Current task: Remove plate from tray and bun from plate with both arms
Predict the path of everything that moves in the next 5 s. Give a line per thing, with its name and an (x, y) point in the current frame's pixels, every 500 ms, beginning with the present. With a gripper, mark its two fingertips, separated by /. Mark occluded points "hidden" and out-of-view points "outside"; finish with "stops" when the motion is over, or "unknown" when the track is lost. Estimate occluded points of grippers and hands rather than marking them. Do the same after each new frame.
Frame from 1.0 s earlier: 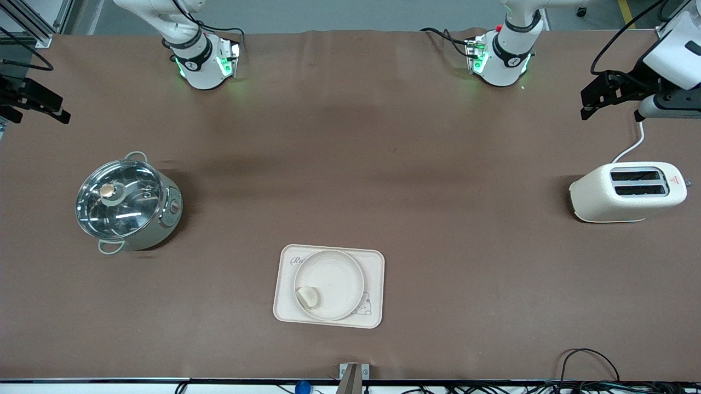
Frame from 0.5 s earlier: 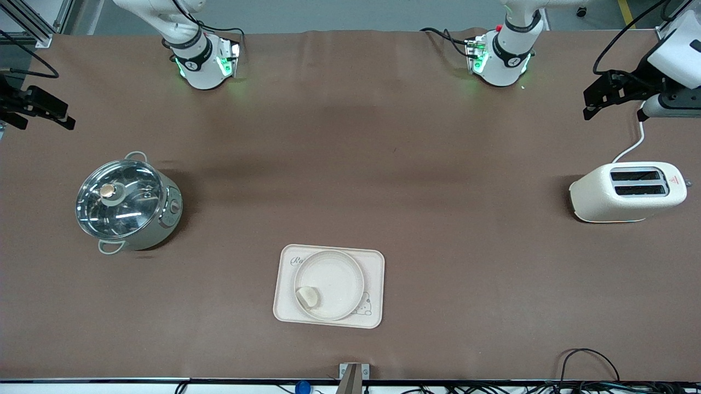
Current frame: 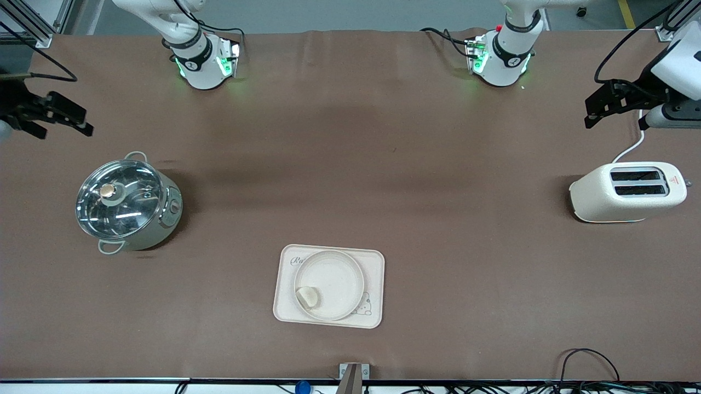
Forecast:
round cream plate: (329, 285) (329, 285) (329, 285) (329, 285) (329, 285) (329, 281) (332, 283) (346, 261) (342, 225) (336, 214) (334, 214)
small pale bun: (308, 297) (308, 297) (308, 297) (308, 297) (308, 297) (310, 297) (313, 300) (327, 278) (326, 242) (320, 229) (319, 229)
robot's left gripper: (588, 125)/(638, 126) (586, 127)/(635, 129) (585, 130)/(634, 131) (582, 134)/(631, 135) (583, 136)/(631, 137) (585, 136)/(633, 138) (588, 139)/(636, 140) (579, 145)/(627, 147) (532, 165)/(574, 164) (460, 199)/(493, 189) (406, 205)/(433, 190)
robot's right gripper: (46, 134)/(89, 132) (136, 215)/(168, 212) (225, 256)/(253, 259) (274, 262)/(300, 267) (295, 266)/(308, 269) (298, 273)/(301, 273) (298, 278)/(299, 278) (314, 262)/(315, 262) (317, 215)/(319, 215) (302, 209)/(304, 209) (298, 205)/(316, 205)

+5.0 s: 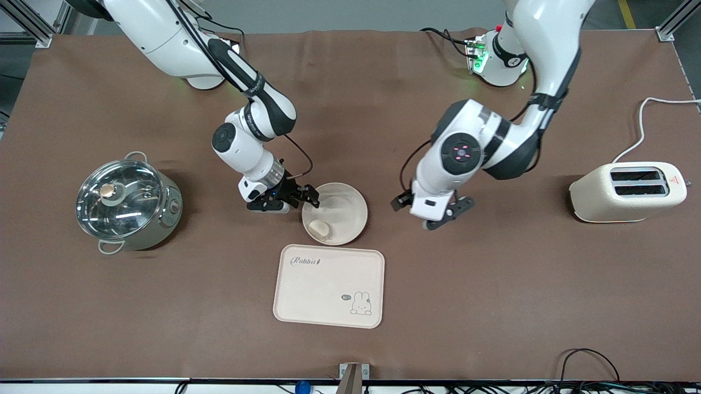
small pale bun: (319, 229) (319, 229) (319, 229) (319, 229) (319, 229) (319, 227) (334, 227) (421, 232) (481, 239) (497, 241) (497, 241)
robot's left gripper: (401, 205)/(428, 189) (355, 224)/(376, 205) (327, 232)/(346, 216) (316, 236)/(333, 223) (315, 236)/(327, 227) (316, 235)/(322, 231) (325, 232)/(331, 227) (429, 241)/(437, 232) (492, 249)/(500, 240) (493, 254)/(508, 237) (507, 258)/(531, 237)
robot's right gripper: (298, 206)/(317, 206) (280, 218)/(304, 220) (171, 225)/(200, 226) (89, 182)/(126, 183) (27, 146)/(72, 147) (28, 146)/(72, 148) (19, 144)/(62, 147) stops

